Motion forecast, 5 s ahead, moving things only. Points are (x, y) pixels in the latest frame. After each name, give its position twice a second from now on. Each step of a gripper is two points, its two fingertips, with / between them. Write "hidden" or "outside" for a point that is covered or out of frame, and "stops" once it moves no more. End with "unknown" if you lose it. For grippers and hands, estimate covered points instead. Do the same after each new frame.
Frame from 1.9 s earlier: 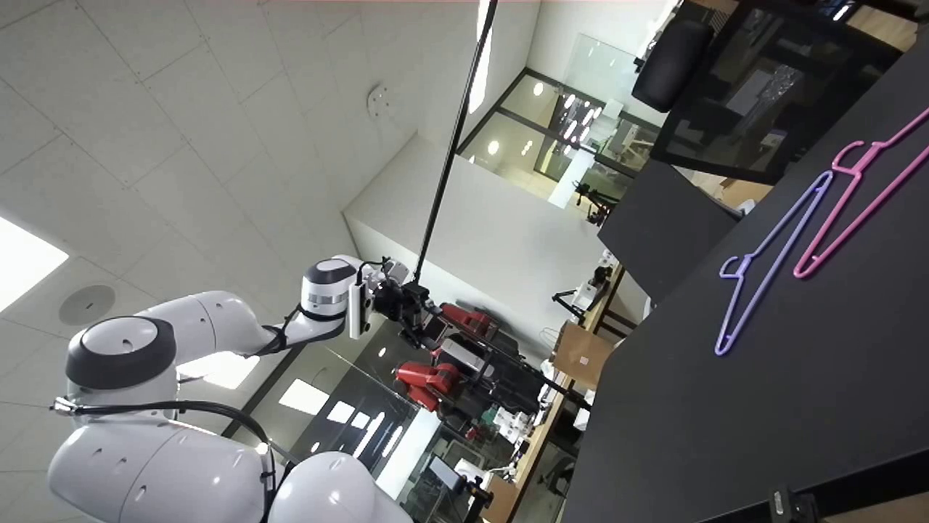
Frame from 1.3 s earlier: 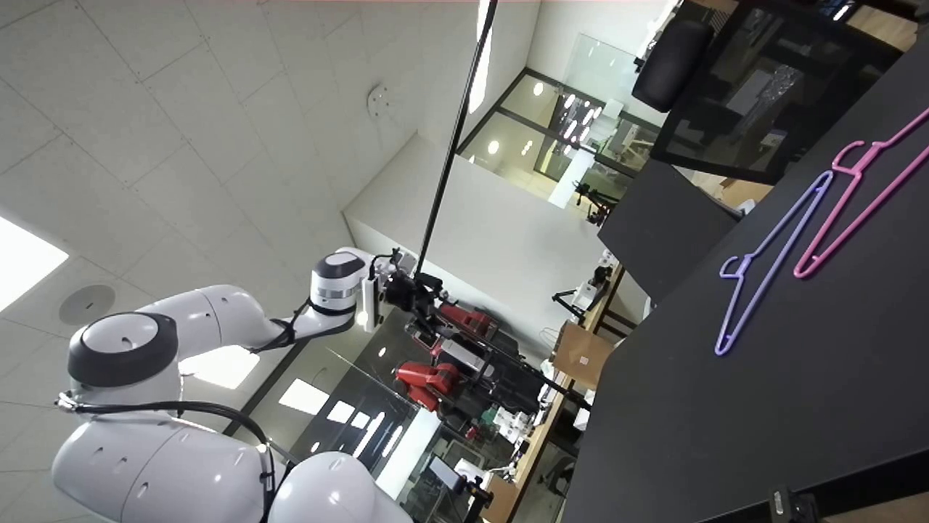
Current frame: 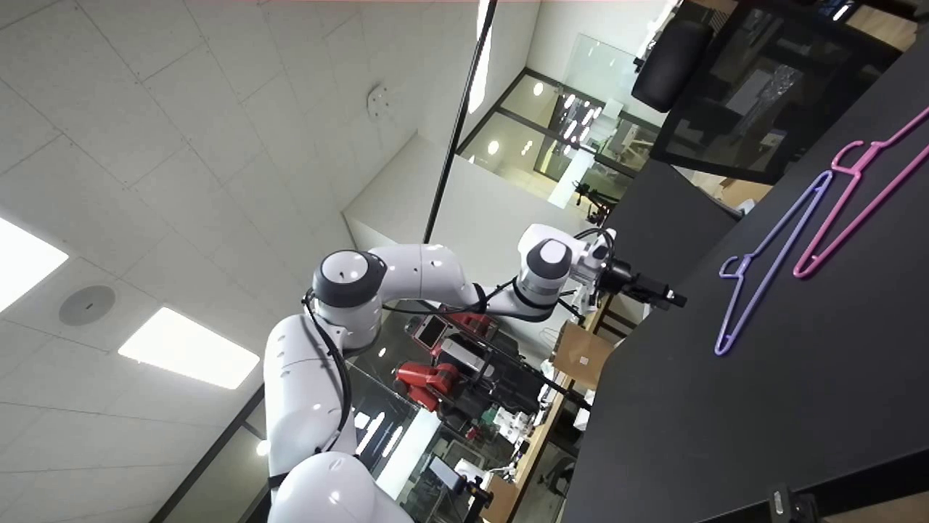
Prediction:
purple plastic hanger: (766, 263) (766, 263) (766, 263) (764, 269) (761, 274) (723, 284) (634, 290) (562, 269) (502, 227) (500, 230) (504, 241)
gripper: (684, 302)/(669, 306) (703, 304)/(687, 305) (724, 321)/(708, 321) (728, 320)/(715, 319) (730, 319)/(726, 319) (684, 332)/(681, 333) (599, 333)/(595, 335) (534, 314)/(531, 317) (489, 274)/(485, 277) stops

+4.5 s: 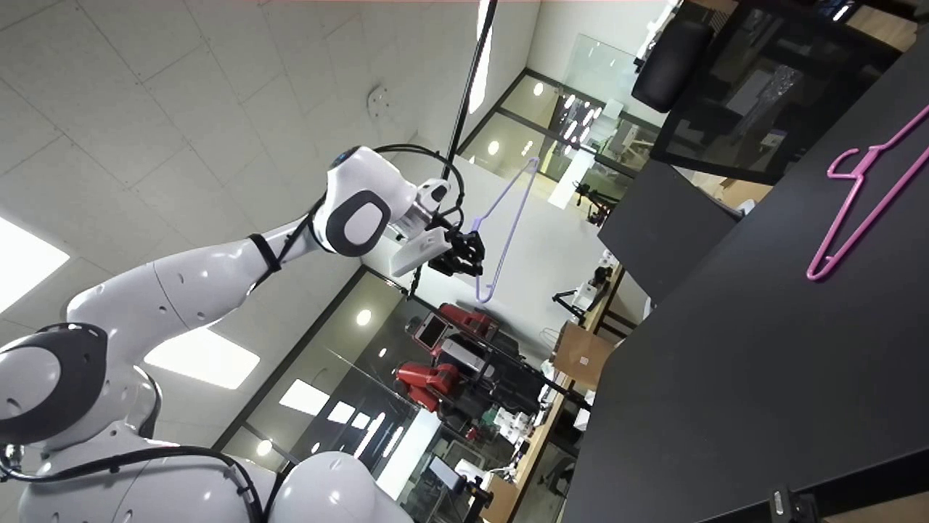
purple plastic hanger: (499, 230) (503, 240) (504, 241) (504, 240) (503, 238) (496, 224) (489, 206) (484, 179) (483, 165) (486, 159) (491, 154)
gripper: (483, 271)/(478, 274) (486, 279)/(481, 281) (486, 278)/(481, 281) (486, 278)/(481, 281) (487, 279)/(482, 281) (483, 264)/(477, 266) (468, 239)/(463, 241) (465, 210)/(459, 211) (469, 198)/(463, 199) (471, 192)/(466, 193) (473, 188)/(468, 189)

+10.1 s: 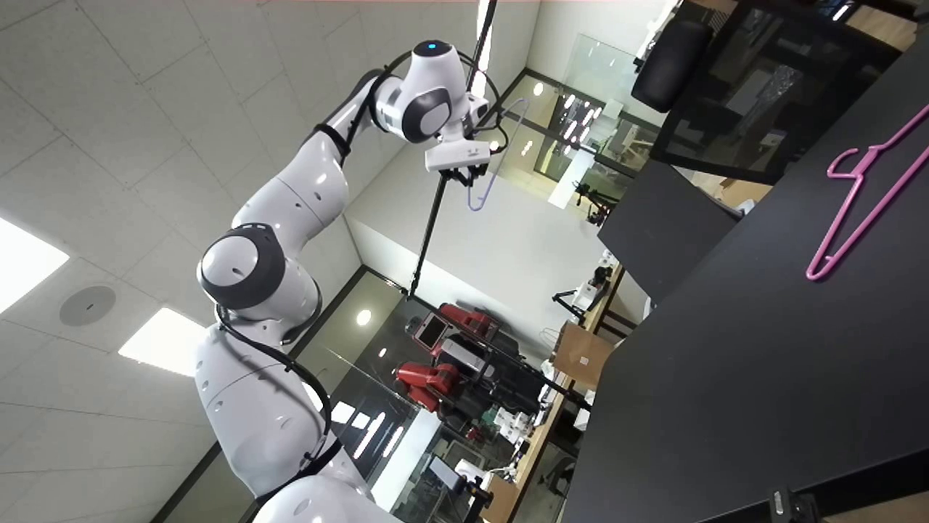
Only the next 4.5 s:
purple plastic hanger: (489, 151) (491, 153) (492, 154) (493, 156) (493, 155) (492, 146) (498, 137) (501, 135) (508, 133) (512, 131)
gripper: (473, 185)/(468, 186) (471, 190)/(465, 190) (476, 189)/(470, 189) (476, 189)/(470, 189) (478, 189)/(473, 190) (475, 179)/(469, 180) (483, 172)/(477, 173) (483, 169)/(474, 170) (477, 160)/(451, 164) (474, 133)/(444, 149)

